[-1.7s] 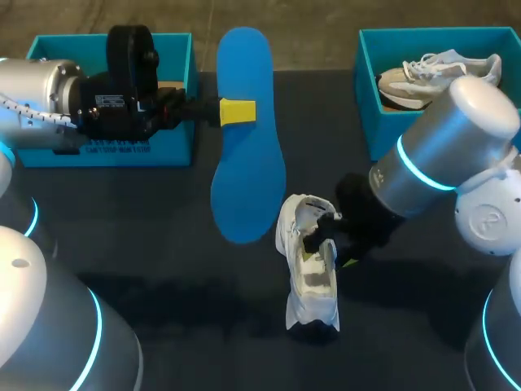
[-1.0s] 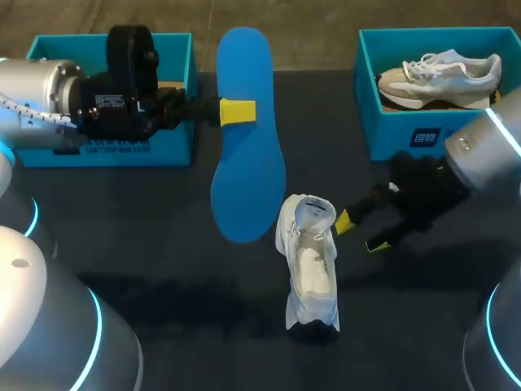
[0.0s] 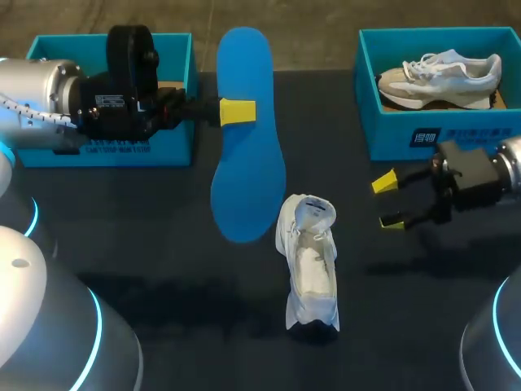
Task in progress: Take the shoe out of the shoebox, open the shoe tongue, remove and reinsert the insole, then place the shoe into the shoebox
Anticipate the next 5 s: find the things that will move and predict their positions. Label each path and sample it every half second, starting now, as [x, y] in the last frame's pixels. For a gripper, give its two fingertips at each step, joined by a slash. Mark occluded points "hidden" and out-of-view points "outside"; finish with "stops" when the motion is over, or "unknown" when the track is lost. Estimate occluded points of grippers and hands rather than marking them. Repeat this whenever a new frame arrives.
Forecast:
blue and black insole: [247, 137] [242, 123] [240, 112] [241, 101] [249, 117] [258, 134] [263, 152] [265, 169] [268, 186] [269, 194] [269, 202]
robot's left gripper: [256, 108]/[255, 109] [254, 106]/[254, 107] [240, 81]/[240, 83] [250, 93]/[249, 97] [254, 106]/[254, 109] [264, 138]/[263, 141] [266, 146]/[266, 149] [273, 183]/[273, 185] [276, 195]/[276, 197] [275, 195]/[275, 197] [275, 209]/[274, 210]

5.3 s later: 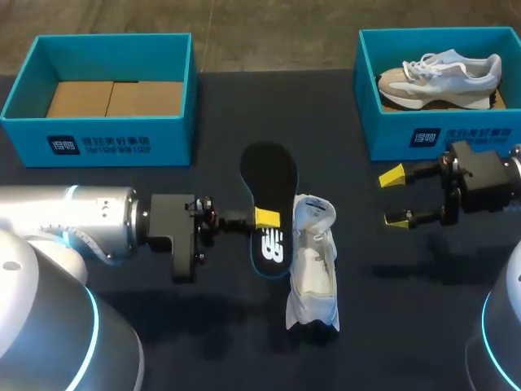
blue and black insole: [270, 208] [277, 205] [283, 202] [292, 201] [302, 201] [312, 201] [316, 201] [319, 201] [321, 202] stops
robot's left gripper: [279, 221]/[278, 222] [281, 220]/[281, 221] [287, 224]/[287, 225] [304, 216]/[303, 217] [318, 216]/[317, 217] [324, 215]/[324, 216] [329, 215]/[329, 216] [332, 215]/[332, 216] [333, 215]/[333, 216] [334, 212]/[332, 219] [312, 200]/[304, 226]
robot's right gripper: [381, 186]/[385, 218] [368, 178]/[374, 211] [353, 176]/[358, 209] [336, 174]/[340, 206] [331, 176]/[334, 200] [327, 183]/[328, 197] [318, 187]/[319, 198] [319, 188]/[320, 198] [321, 191]/[321, 194] [321, 193]/[321, 194] [326, 198]/[326, 200]

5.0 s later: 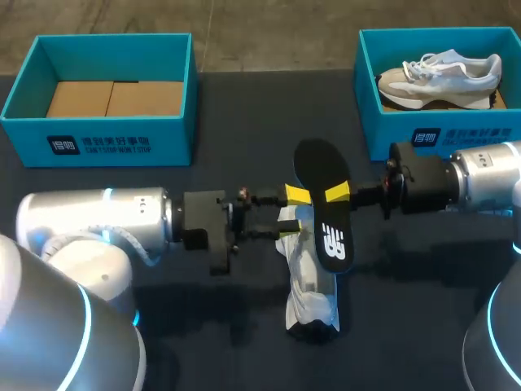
robot's left gripper: [309, 199]/[302, 225] [280, 173]/[265, 209] [269, 137]/[241, 174] [273, 123]/[236, 159] [295, 106]/[251, 138] [323, 111]/[272, 129] [340, 119]/[287, 123] [341, 119]/[289, 119] [318, 129]/[265, 138] [300, 131]/[251, 154] [287, 143]/[248, 175]

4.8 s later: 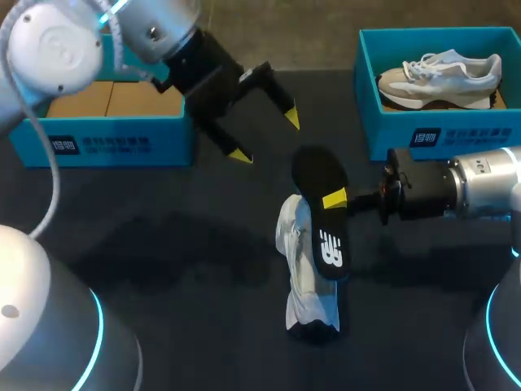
blue and black insole: [323, 211] [323, 211] [323, 211] [323, 211] [321, 213] [320, 214] [317, 215] [317, 216] [317, 216] [317, 217] [314, 221]
robot's left gripper: [295, 128]/[253, 158] [269, 158]/[237, 193] [252, 160]/[236, 201] [271, 171]/[265, 210] [287, 172]/[289, 208] [299, 173]/[299, 203] [305, 180]/[304, 195] [310, 182]/[308, 197] [313, 186]/[311, 200] [317, 192]/[316, 195] [315, 194]/[314, 196]
robot's right gripper: [324, 206]/[324, 207] [324, 206]/[324, 207] [324, 206]/[324, 207] [323, 206]/[324, 207] [324, 206]/[324, 207] [322, 207]/[322, 208] [317, 211]/[317, 212] [317, 211]/[317, 212] [317, 211]/[317, 212] [317, 211]/[317, 212] [319, 209]/[320, 220]

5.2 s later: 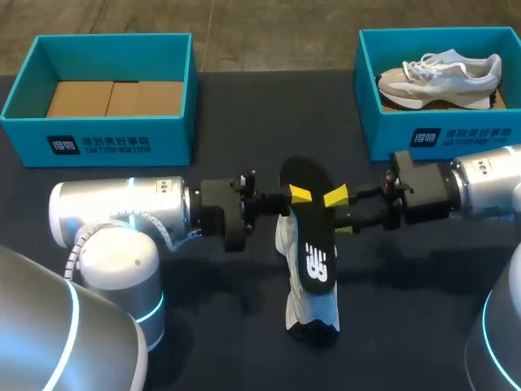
blue and black insole: [311, 224] [297, 239] [283, 249] [282, 258] [278, 257] [276, 260] [276, 263] [283, 266] [293, 279] [298, 281] [300, 286]
robot's left gripper: [311, 197]/[310, 200] [298, 212]/[297, 215] [284, 220]/[284, 223] [282, 231]/[281, 234] [280, 238]/[280, 242] [275, 240]/[275, 244] [280, 257]/[279, 260] [288, 258]/[287, 262] [302, 271]/[301, 275] [305, 271]/[305, 275] [308, 276]/[308, 279]
robot's right gripper: [324, 205]/[328, 223] [351, 208]/[361, 226] [369, 214]/[383, 225] [373, 219]/[388, 220] [397, 255]/[408, 230] [399, 260]/[409, 229] [395, 304]/[390, 258] [391, 305]/[384, 258] [374, 305]/[369, 261] [363, 308]/[360, 266] [362, 309]/[360, 268]

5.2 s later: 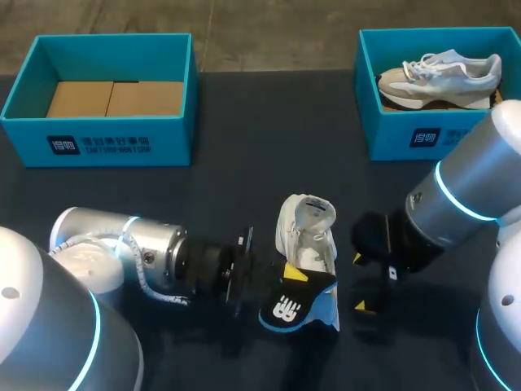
blue and black insole: [300, 291] [301, 294] [304, 295] [307, 297] [308, 297] [306, 295] [305, 291] [305, 285] [309, 276] [312, 272] [314, 276]
robot's left gripper: [307, 281]/[307, 285] [307, 283]/[307, 287] [312, 290]/[311, 293] [316, 288]/[315, 291] [316, 285]/[316, 289] [313, 285]/[313, 288] [311, 283]/[311, 287] [310, 281]/[309, 284] [310, 276]/[309, 279] stops

